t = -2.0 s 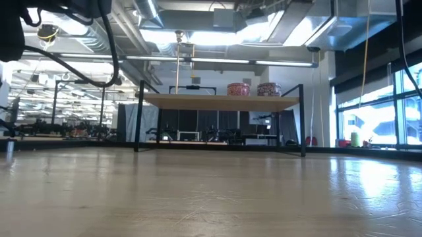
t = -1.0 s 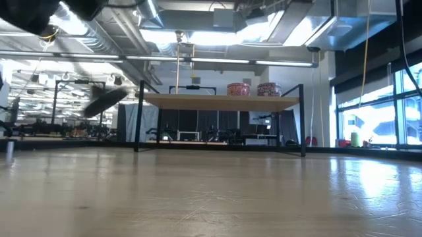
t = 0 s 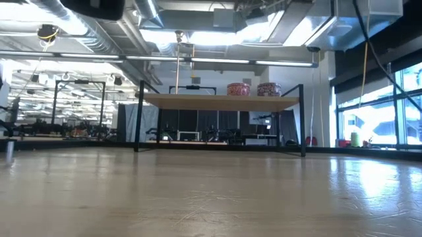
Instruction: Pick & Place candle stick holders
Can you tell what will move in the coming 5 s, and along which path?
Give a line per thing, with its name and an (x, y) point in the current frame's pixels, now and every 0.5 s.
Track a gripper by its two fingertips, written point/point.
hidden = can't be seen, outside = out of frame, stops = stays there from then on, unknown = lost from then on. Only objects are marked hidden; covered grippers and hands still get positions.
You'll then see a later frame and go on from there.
robot's left gripper: outside outside outside outside outside outside (140, 3)/outside outside outside outside outside

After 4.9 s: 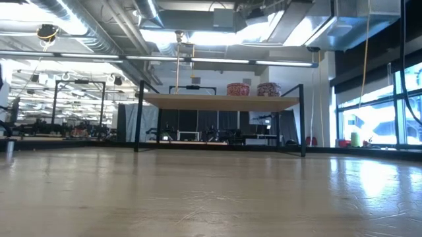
black candlestick holder: hidden hidden hidden (175, 7) (175, 31) (176, 41) (176, 50) (176, 58) (176, 58) (174, 58) (172, 59)
robot's left gripper: outside outside outside outside (184, 11)/(185, 10) (179, 33)/(180, 32) (181, 49)/(181, 48) (180, 54)/(180, 53) (180, 57)/(180, 56) stops

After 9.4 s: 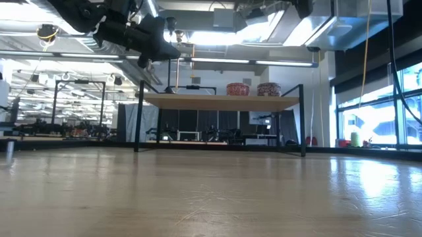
robot's left gripper: (179, 56)/(180, 54) (179, 58)/(182, 53) (169, 58)/(174, 52) (159, 62)/(165, 54) (167, 72)/(172, 64) (171, 75)/(175, 71) (172, 74)/(172, 74) (173, 71)/(173, 70) (177, 76)/(177, 76) stops
robot's right gripper: outside outside outside outside/(253, 2) outside/(254, 2) outside/(254, 3) outside/(254, 3) outside/(254, 3) outside/(254, 4) outside/(254, 8) outside/(254, 8)

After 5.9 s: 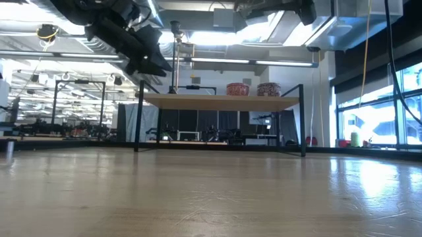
robot's left gripper: (166, 75)/(171, 70) (154, 70)/(158, 62) (157, 50)/(160, 33) (77, 8)/outside outside outside outside outside outside outside outside
robot's right gripper: outside/(255, 10) outside/(253, 8) outside outside outside outside outside outside outside outside outside

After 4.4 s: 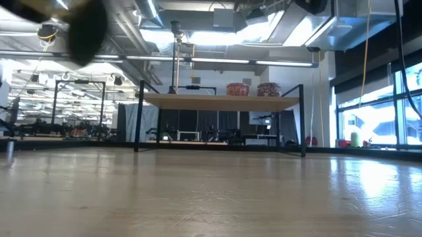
gold candlestick holder: (69, 26) hidden hidden hidden hidden (378, 3) (377, 3) hidden hidden hidden hidden

